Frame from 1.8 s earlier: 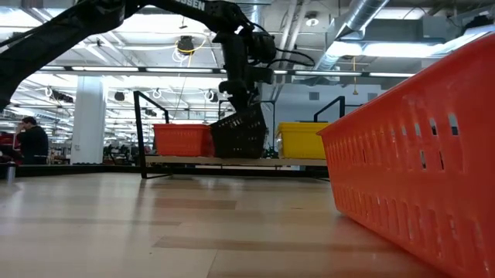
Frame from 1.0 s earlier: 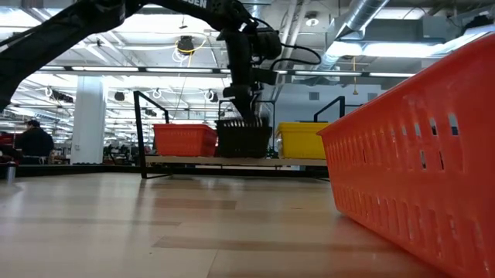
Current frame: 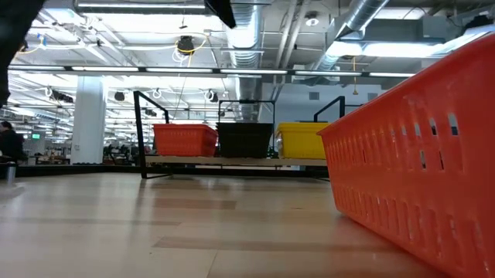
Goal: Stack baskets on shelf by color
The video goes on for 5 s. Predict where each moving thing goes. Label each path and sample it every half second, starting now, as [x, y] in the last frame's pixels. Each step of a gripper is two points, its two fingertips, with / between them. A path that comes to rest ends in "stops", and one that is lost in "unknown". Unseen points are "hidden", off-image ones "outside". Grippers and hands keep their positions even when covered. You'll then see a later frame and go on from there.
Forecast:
red perforated basket: [441, 158] [441, 158] [441, 158] [441, 158] [441, 158] [441, 158] [435, 162] [358, 124] [290, 33] [296, 2] [299, 3]
robot's left gripper: [233, 19]/[234, 18] outside outside outside outside outside outside outside outside outside outside
robot's right gripper: outside outside outside/[314, 16] [457, 26]/[436, 56] [439, 83]/[419, 101] [377, 143]/[368, 146] [365, 172]/[362, 172] [344, 143]/[344, 143] outside outside outside

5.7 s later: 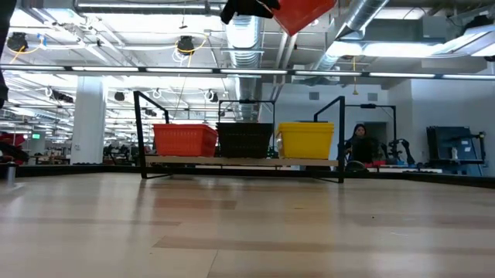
red perforated basket: [302, 5] [303, 5] [304, 5] [293, 20] [234, 45] [198, 52] [191, 60] [189, 71] [184, 83] [182, 103] [180, 116]
robot's left gripper: [274, 4]/outside [282, 0]/outside [278, 4]/[278, 4] [272, 14]/[272, 14] [226, 40]/[226, 40] [187, 38]/[187, 38] [192, 52]/[192, 52] [190, 53]/[190, 53] [185, 57]/[185, 57] [192, 82]/[192, 82] [195, 104]/[195, 104]

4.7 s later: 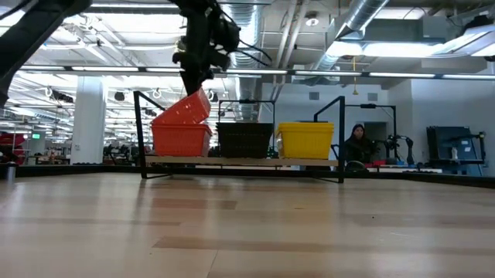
red perforated basket: [182, 113] [180, 117] [180, 119] [175, 121] [174, 124] [176, 126] [179, 130] [181, 133] stops
robot's left gripper: [193, 91]/[193, 91] [194, 105]/[194, 105] [193, 105]/[193, 105] [192, 107]/[192, 107] [193, 108]/[193, 108] [200, 111]/[200, 111] [199, 123]/[199, 123] [207, 127]/[205, 128] [216, 106]/[215, 108] [202, 42]/[205, 42] outside
robot's right gripper: outside outside outside outside outside outside outside outside outside outside [242, 32]/[242, 33]

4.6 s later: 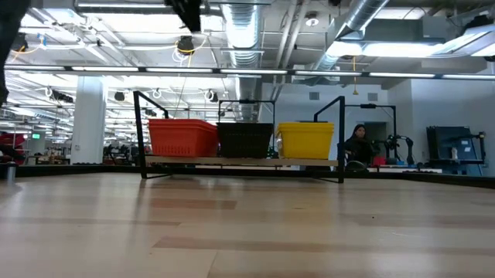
robot's left gripper: [195, 25]/[199, 24] outside outside [158, 24]/[157, 22] [152, 98]/[152, 98] [172, 130]/[172, 130] [196, 120]/[196, 120] [211, 117]/[211, 117] [232, 95]/[232, 95] [237, 106]/[237, 106] [231, 126]/[231, 126]
robot's right gripper: [329, 4]/[333, 7] [228, 41]/[228, 42] [206, 65]/[207, 67] outside outside outside outside outside outside outside outside

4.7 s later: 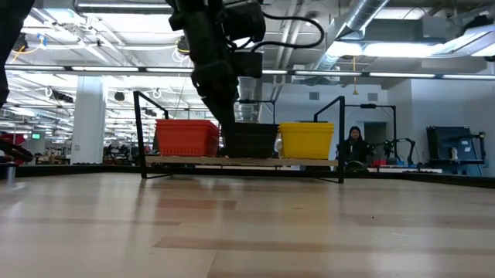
robot's left gripper: [234, 123]/[234, 123] [228, 127]/[228, 127] [228, 128]/[228, 128] [246, 88]/[246, 88] [219, 63]/[219, 63] outside outside outside [159, 1]/[159, 1] [169, 13]/[169, 13] [172, 10]/[172, 10]

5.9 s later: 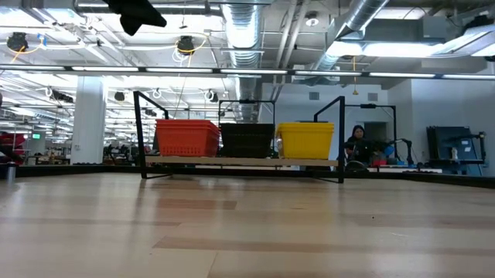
robot's left gripper: [167, 14]/[167, 14] [170, 9]/[170, 9] [169, 21]/[169, 21] [151, 32]/[151, 32] [134, 33]/[134, 33] [136, 29]/[136, 29] [135, 23]/[135, 23] [137, 32]/[137, 32] [131, 42]/[131, 42] [134, 56]/[134, 56] [134, 60]/[134, 60]
robot's right gripper: outside outside outside [324, 7]/[320, 11] [303, 26]/[299, 29] outside outside outside [416, 16]/[410, 20] [412, 18]/[406, 22] [408, 21]/[403, 25]

